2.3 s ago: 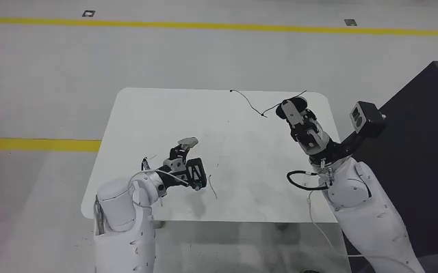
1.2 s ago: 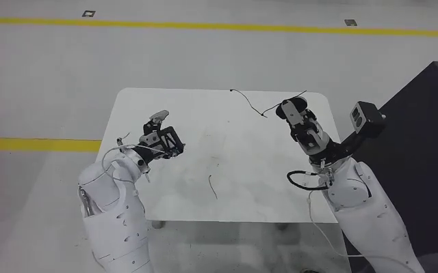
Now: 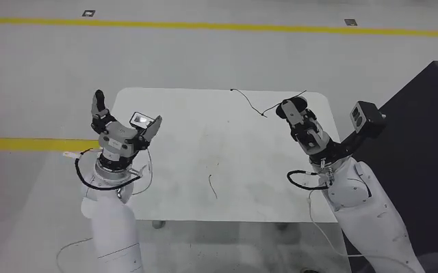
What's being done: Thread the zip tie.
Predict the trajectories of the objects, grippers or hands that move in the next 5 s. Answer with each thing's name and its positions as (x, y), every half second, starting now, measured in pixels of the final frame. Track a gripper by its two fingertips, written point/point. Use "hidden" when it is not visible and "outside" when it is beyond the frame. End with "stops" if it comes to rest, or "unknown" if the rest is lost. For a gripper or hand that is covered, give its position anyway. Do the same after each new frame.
black zip tie: (249, 102) (249, 102) (247, 104) (244, 105) (238, 109) (237, 109) (235, 111) (226, 119) stops
black zip tie: (284, 102) (284, 102) (282, 103) (278, 105) (271, 108) (270, 109) (265, 111) (255, 117) stops
robot's left gripper: (163, 121)/(95, 90) (175, 128)/(108, 107) (187, 125)/(176, 157) (215, 141)/(222, 173) (235, 136)/(248, 155) (246, 136)/(255, 147) (236, 133)/(244, 143) (238, 131)/(244, 138) (241, 128)/(245, 133) stops
robot's right gripper: (283, 101)/(283, 101) (283, 101)/(283, 101) (283, 101)/(283, 101) (281, 102)/(281, 102) (269, 108)/(269, 107) (269, 108)/(269, 107) (260, 113)/(260, 113) (253, 116)/(253, 116) stops

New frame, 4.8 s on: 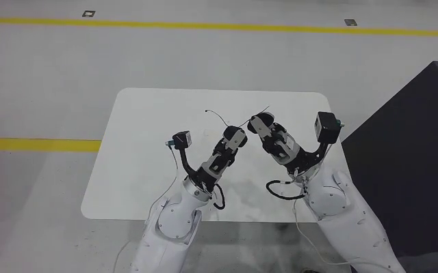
black zip tie: (224, 121) (223, 121) (224, 121) (224, 121) (223, 121) (226, 128) (232, 128) (237, 129) (237, 134) (233, 133) (218, 122)
black zip tie: (252, 118) (252, 118) (252, 118) (252, 118) (252, 118) (252, 118) (253, 118) (253, 118) (254, 118) (248, 116) (226, 108)
robot's left gripper: (241, 129)/(243, 132) (240, 130)/(242, 132) (241, 132)/(241, 133) (244, 132)/(245, 134) (244, 130)/(245, 132) (244, 131)/(244, 131) (248, 139)/(248, 139) (247, 143)/(247, 143) (241, 142)/(241, 142) (238, 140)/(238, 140) (228, 134)/(229, 134)

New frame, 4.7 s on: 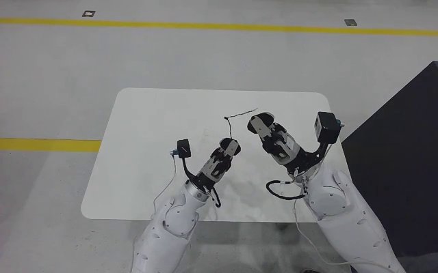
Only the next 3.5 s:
black zip tie: (230, 130) (209, 117) (202, 118) (235, 124) (231, 132) (217, 141) (209, 146) (209, 146)
black zip tie: (242, 114) (216, 104) (220, 111) (254, 128) (249, 133) (234, 135) (225, 136) (225, 136)
robot's left gripper: (237, 140)/(237, 140) (218, 125)/(218, 125) (207, 124)/(208, 124) (226, 130)/(226, 130) (203, 142)/(204, 142) (201, 149)/(202, 149) (180, 131)/(217, 139) (165, 115)/(197, 120)
robot's right gripper: (251, 117)/(251, 117) (251, 117)/(251, 117) (306, 88)/(306, 88) (309, 90)/(315, 88) (310, 93)/(317, 90) stops

